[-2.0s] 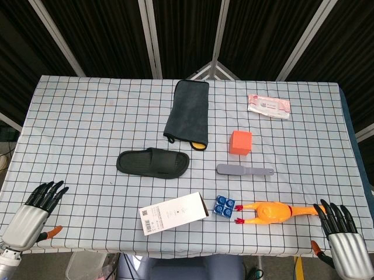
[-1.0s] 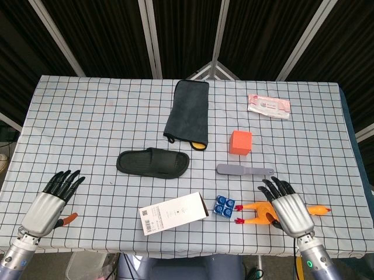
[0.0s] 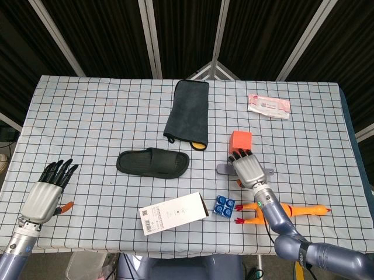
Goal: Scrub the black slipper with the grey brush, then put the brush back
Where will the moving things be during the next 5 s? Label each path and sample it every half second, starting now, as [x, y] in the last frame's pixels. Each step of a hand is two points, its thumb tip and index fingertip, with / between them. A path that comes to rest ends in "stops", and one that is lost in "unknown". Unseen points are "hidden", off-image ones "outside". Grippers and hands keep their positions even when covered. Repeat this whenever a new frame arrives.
grey brush: [244, 170] [244, 170] [245, 171] [244, 171] [244, 172] [242, 173] [241, 175] [239, 176] [230, 177] [209, 177] [190, 173]
left robot hand: [72, 203]/[78, 166] [74, 202]/[79, 164] [73, 202]/[78, 164] [73, 202]/[78, 164] [72, 202]/[78, 164] [71, 202]/[76, 164] [70, 203]/[75, 165] [73, 203]/[80, 166] [90, 199]/[100, 169] [112, 191]/[123, 165] [125, 191]/[138, 167]
right robot hand: [238, 181]/[229, 158] [238, 180]/[230, 159] [239, 180]/[231, 160] [239, 180]/[231, 160] [238, 180]/[230, 162] [235, 181]/[228, 163] [232, 182]/[226, 164] [228, 182]/[223, 164] [220, 183]/[214, 164] [199, 184]/[193, 164] [179, 179]/[176, 160]

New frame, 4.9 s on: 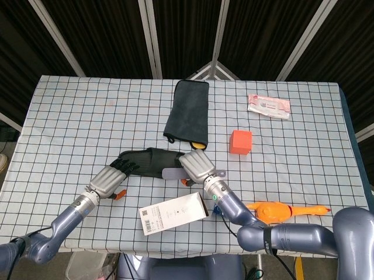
grey brush: [193, 174] [178, 169] [176, 168] [182, 165] [182, 166] [175, 170] [179, 170] [188, 167] [199, 162] [243, 161] [267, 165]
left robot hand: [126, 191]/[139, 167] [124, 190]/[136, 167] [124, 189]/[136, 167] [124, 190]/[135, 167] [124, 190]/[135, 167] [124, 190]/[136, 167] [124, 190]/[136, 167] [124, 191]/[135, 167] [126, 194]/[137, 169] [122, 199]/[130, 162] [98, 208]/[99, 169]
right robot hand: [182, 180]/[179, 161] [168, 176]/[163, 157] [166, 174]/[161, 156] [171, 171]/[167, 154] [171, 171]/[167, 155] [166, 176]/[160, 159] [169, 176]/[162, 159] [179, 173]/[172, 155] [191, 167]/[183, 150] [234, 167]/[230, 149] [258, 170]/[255, 154]

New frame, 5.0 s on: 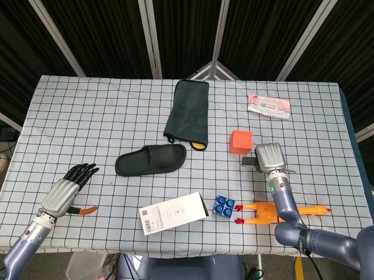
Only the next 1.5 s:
grey brush: [267, 165] [268, 173] [271, 166] [271, 166]
left robot hand: [98, 208]/[99, 169] [96, 209]/[98, 171] [97, 214]/[100, 174] [75, 226]/[75, 184]
right robot hand: [258, 170]/[255, 154] [259, 179]/[254, 155] [258, 182]/[250, 153] [295, 216]/[293, 181]

